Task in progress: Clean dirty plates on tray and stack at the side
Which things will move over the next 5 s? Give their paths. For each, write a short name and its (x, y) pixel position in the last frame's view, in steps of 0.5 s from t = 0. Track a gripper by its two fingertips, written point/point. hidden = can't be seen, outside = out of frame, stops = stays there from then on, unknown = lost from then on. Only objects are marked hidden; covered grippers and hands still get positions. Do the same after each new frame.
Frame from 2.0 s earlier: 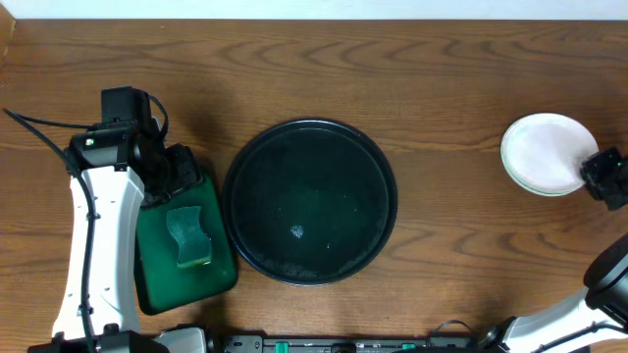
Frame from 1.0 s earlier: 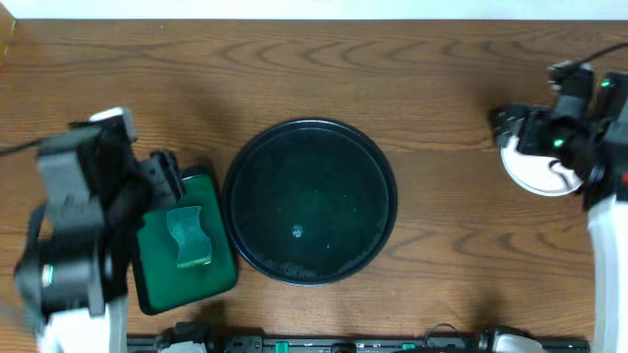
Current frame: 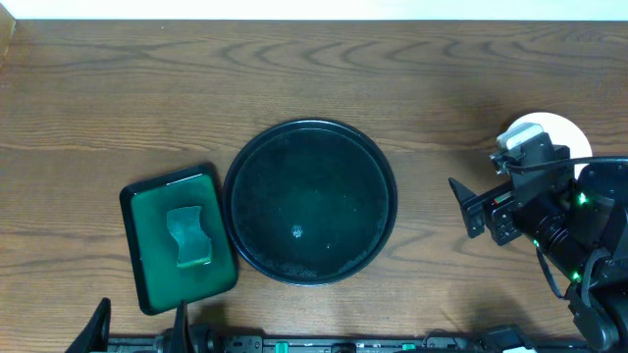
robot's left gripper: (111, 295)/(182, 298) (140, 317)/(202, 320) (144, 323)/(204, 325) stops
robot's right gripper: (452, 181)/(513, 149) (453, 198)/(513, 168) (453, 204)/(512, 174) (453, 204)/(512, 174) (453, 204)/(512, 174) (461, 202)/(529, 173) (455, 201)/(518, 183) (450, 199)/(509, 183) (451, 201)/(504, 191) (445, 206)/(497, 197) (445, 206)/(497, 197)

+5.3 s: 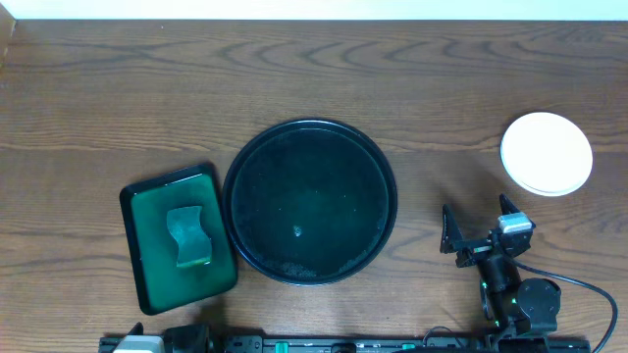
robot's left gripper: (144, 323)/(205, 325) (128, 310)/(192, 310) (125, 200)/(191, 207) (161, 170)/(217, 184) (177, 182)/(230, 199) (192, 184)/(242, 202) (213, 196)/(254, 208) stops

